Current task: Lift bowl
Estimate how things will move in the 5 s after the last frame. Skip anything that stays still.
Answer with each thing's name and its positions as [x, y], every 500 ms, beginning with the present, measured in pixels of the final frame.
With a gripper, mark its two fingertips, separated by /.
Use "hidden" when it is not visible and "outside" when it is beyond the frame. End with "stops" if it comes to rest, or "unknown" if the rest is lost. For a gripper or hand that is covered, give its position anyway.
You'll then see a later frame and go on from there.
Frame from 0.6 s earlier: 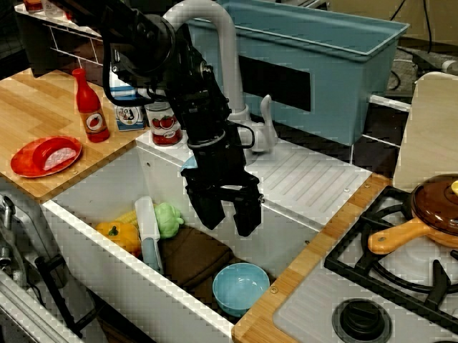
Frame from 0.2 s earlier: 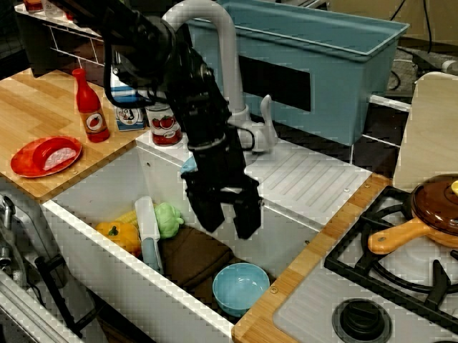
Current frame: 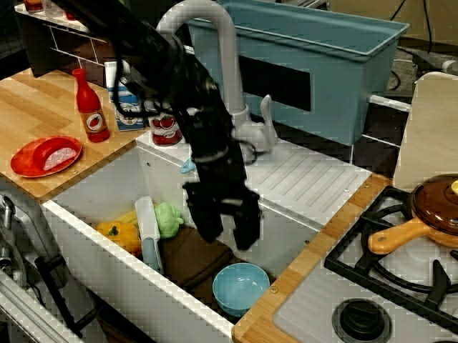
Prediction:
light blue bowl: [241, 289] [241, 289] [241, 289] [241, 289] [241, 289] [240, 289] [235, 288] [229, 287] [227, 295] [237, 271] [250, 228]
black robot gripper: [209, 241]/[243, 249] [203, 253]/[235, 263] [198, 265]/[228, 278] [194, 277]/[223, 290] [191, 282]/[222, 292] [190, 286]/[220, 293] [194, 289]/[215, 293] [198, 292]/[211, 294] [198, 299]/[209, 302] [208, 276]/[219, 276] [222, 239]/[235, 233]

